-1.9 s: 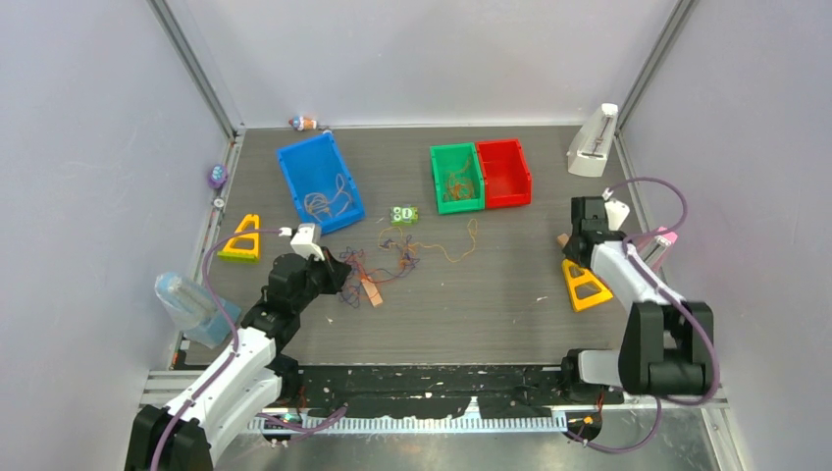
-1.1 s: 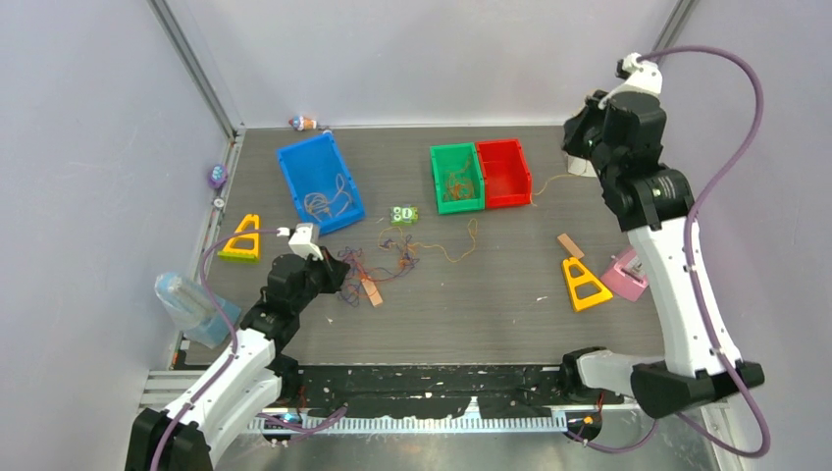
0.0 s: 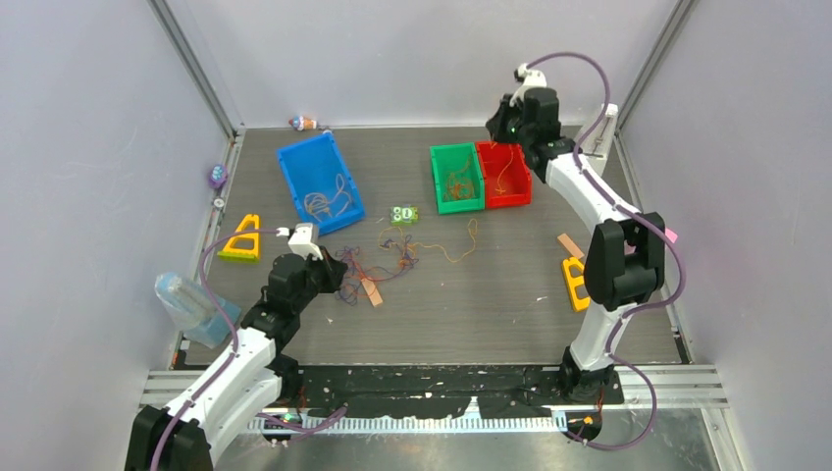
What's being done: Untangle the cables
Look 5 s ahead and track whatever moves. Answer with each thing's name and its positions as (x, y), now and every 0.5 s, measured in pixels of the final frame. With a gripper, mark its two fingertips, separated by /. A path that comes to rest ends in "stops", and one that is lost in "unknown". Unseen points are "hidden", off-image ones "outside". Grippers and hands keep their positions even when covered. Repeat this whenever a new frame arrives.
robot's right gripper: (488, 125)/(489, 125) (500, 171)/(501, 172) (497, 190)/(510, 192) (497, 157)/(523, 163) (456, 181)/(491, 176) (433, 231)/(464, 218) (421, 249)/(450, 230) (416, 259)/(441, 237) (410, 260)/(433, 238) (418, 256)/(434, 242) (435, 245)/(436, 244)

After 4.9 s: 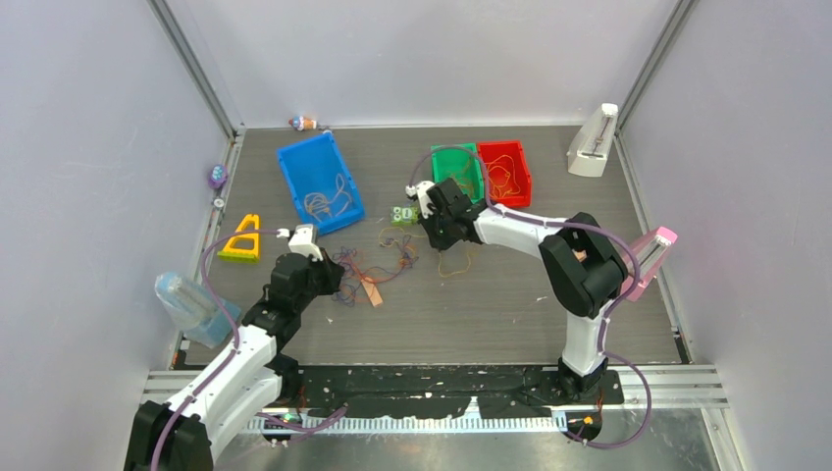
yellow cable: (434, 250) (478, 246) (493, 256) (504, 258) (518, 237) (539, 205) (539, 192) (540, 179) (533, 166) (520, 157) (507, 167)
purple cable: (354, 276) (345, 273) (329, 277) (320, 280) (325, 280) (333, 279) (335, 277) stops
purple cable: (385, 264) (382, 258) (370, 266) (365, 270) (371, 263) (371, 258) (364, 261) (357, 263) stops
orange cable: (376, 268) (360, 265) (338, 272) (328, 274) (337, 272) (338, 271) stops
robot's left gripper: (341, 267)/(342, 267) (317, 264)/(318, 264) (291, 275)/(291, 274) (280, 283)/(281, 282) (283, 280)/(284, 279) (306, 272)/(307, 271) (290, 278)/(291, 278) (305, 270)/(306, 270) (316, 264)/(317, 264) stops
robot's right gripper: (432, 245)/(433, 244) (515, 231)/(516, 231) (555, 252)/(556, 252) (585, 261)/(586, 262) (612, 238)/(612, 239) (600, 154)/(601, 154) (672, 132)/(673, 134) (643, 119)/(644, 119) (572, 119)/(573, 120) (560, 95)/(561, 96) (522, 136)/(522, 136)

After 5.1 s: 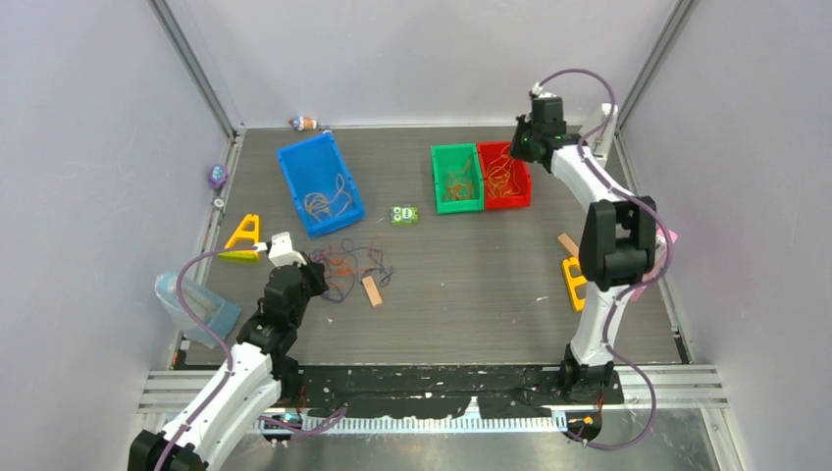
purple cable: (342, 276) (348, 276) (354, 276) (354, 276) (354, 276) (354, 276) (363, 274) (386, 268) (419, 256) (428, 254) (426, 255)
purple cable: (358, 264) (361, 264) (365, 264) (365, 264) (365, 264) (367, 265) (394, 263) (461, 255) (477, 252) (474, 253) (464, 255)
orange cable: (343, 267) (351, 267) (361, 268) (361, 268) (361, 268) (361, 268) (362, 270) (370, 274) (414, 272) (429, 271) (432, 271)
small wooden block: (372, 291) (372, 291) (372, 291) (372, 291) (372, 291) (372, 291) (377, 293) (388, 296) stops
robot's left gripper: (320, 264)/(321, 264) (329, 264)/(330, 264) (338, 266)/(338, 266) (339, 266)/(340, 266) (339, 265)/(340, 265) (339, 265)/(339, 265) (336, 259)/(337, 259) (320, 263)/(325, 260) (311, 278)/(335, 270) (386, 250)/(412, 261) (430, 183)/(455, 210)
robot's right gripper: (511, 152)/(512, 152) (507, 179)/(510, 179) (497, 148)/(532, 151) (414, 217)/(441, 204) (389, 253)/(410, 247) (377, 273)/(393, 268) (430, 251)/(432, 250) (558, 229)/(559, 230) (551, 230)/(553, 231) (514, 192)/(516, 192) (482, 212)/(483, 212)

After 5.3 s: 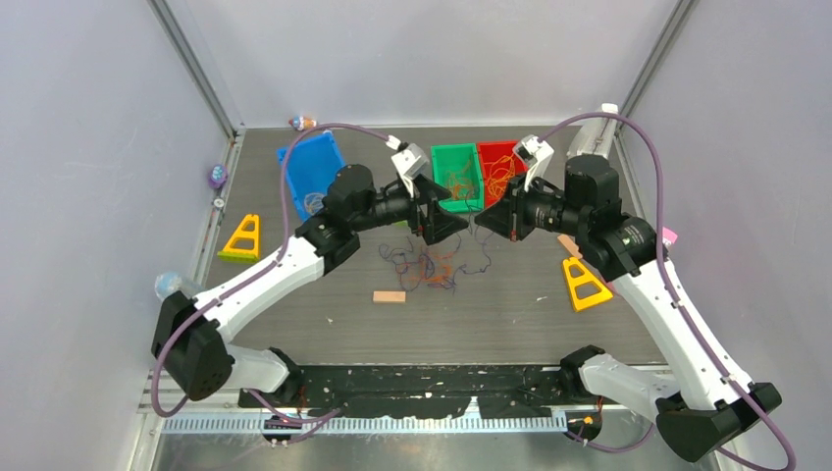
purple cable: (425, 256) (423, 232) (422, 207) (420, 183) (384, 184) (356, 194) (381, 236) (399, 259) (401, 259) (397, 258) (387, 247)
purple cable: (458, 256) (461, 263) (464, 270) (467, 277) (464, 274) (462, 272) (468, 274) stops
robot's left gripper: (452, 196)/(469, 222) (488, 222)/(488, 223) (459, 179)/(459, 179) (453, 118)/(453, 119) (340, 60)/(340, 60) (310, 124)/(311, 124) (370, 214)/(370, 215) (382, 264)/(387, 266) (385, 257)/(402, 267) (391, 251)/(391, 252) (378, 238)/(378, 238)
robot's right gripper: (477, 218)/(478, 217) (480, 214)/(484, 211) (475, 257)/(505, 252) (417, 242)/(444, 233) (411, 242)/(413, 242) (447, 227)/(448, 227) (419, 215)/(420, 215) (404, 225)/(405, 225) (400, 224)/(401, 223) (398, 228)/(400, 227) (416, 240)/(447, 235)

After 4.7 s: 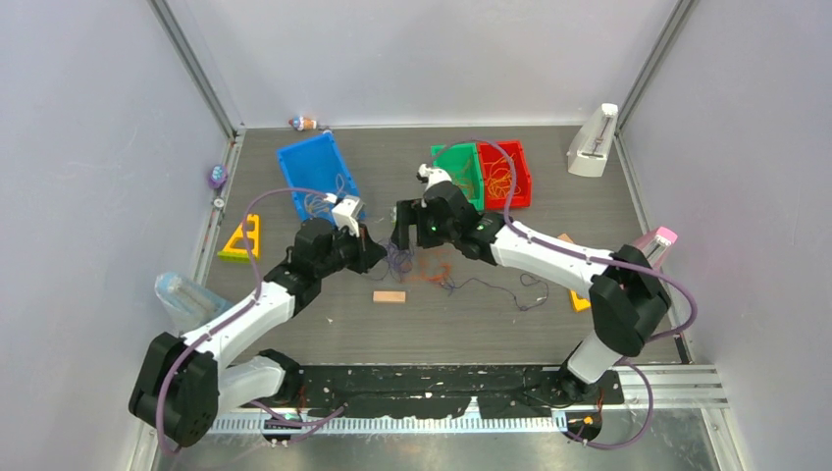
yellow cable: (328, 200) (328, 200) (328, 200) (328, 200) (328, 200) (328, 200) (328, 200) (328, 200) (328, 200) (328, 200) (341, 218)
purple cable: (394, 259) (380, 236) (371, 227) (353, 211) (310, 172) (321, 156) (329, 140) (319, 147) (274, 198) (273, 211) (277, 216)
purple cable: (473, 276) (473, 276) (470, 276) (464, 272) (458, 268) (459, 268) (467, 265) (477, 265) stops
blue bin: (320, 185) (320, 185) (320, 185) (320, 185) (320, 185) (320, 185) (320, 185) (320, 185) (320, 185) (320, 185) (342, 214)
robot's left gripper: (385, 250)/(386, 250) (369, 224)/(369, 224) (358, 211)/(359, 211) (347, 201)/(348, 201) (317, 163)/(318, 163) (325, 161)/(326, 161) (330, 141)/(330, 140) (322, 144)/(323, 144) (271, 192)/(272, 192) (272, 202)/(273, 202) (276, 206)/(277, 206)
robot's right gripper: (394, 237)/(426, 231) (402, 249)/(429, 238) (376, 263)/(397, 242) (388, 234)/(389, 234) (451, 223)/(451, 222) (453, 218)/(453, 218) (488, 223)/(489, 223) (458, 219)/(490, 224) (361, 189)/(393, 179) (344, 196)/(366, 189) (376, 221)/(380, 220)

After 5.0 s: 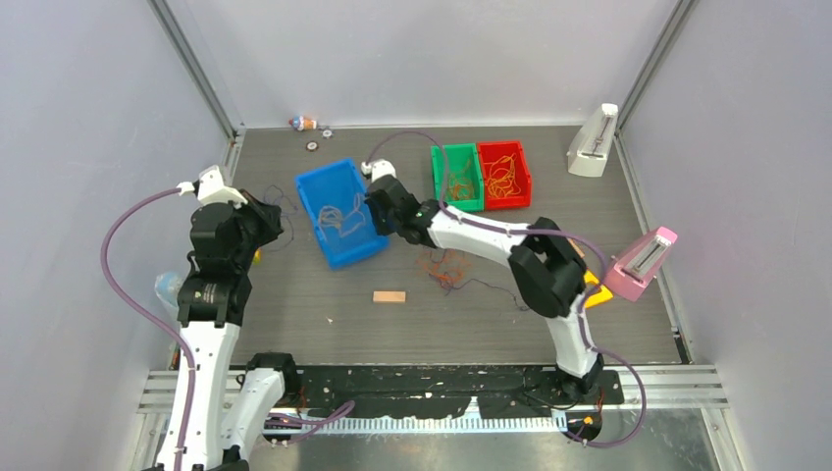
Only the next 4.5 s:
yellow cable: (341, 217) (346, 235) (349, 239) (351, 241) hidden hidden (378, 186) (482, 98) (512, 156) (479, 147)
purple cable: (277, 216) (281, 216) (283, 216) (285, 216) (286, 216) (288, 213) (293, 205) (338, 182) (348, 227) (350, 238)
blue bin: (342, 213) (349, 228) (350, 231) (349, 229) (350, 230) stops
robot's left gripper: (276, 206)/(277, 206) (282, 207)/(283, 207) (282, 208)/(282, 208) (284, 209)/(285, 208) (285, 208)/(286, 208) (285, 208)/(286, 208) (288, 197)/(289, 196) (338, 181)/(339, 181) (352, 215)/(353, 215) (352, 232)/(353, 232)
robot's right gripper: (375, 221)/(379, 219) (370, 236)/(394, 218) (333, 245)/(351, 217) (338, 257)/(355, 233) (348, 268)/(357, 241) (362, 264)/(362, 263) (349, 177)/(350, 176) (463, 58)/(465, 58) (494, 69)/(495, 69) (482, 87)/(484, 87)

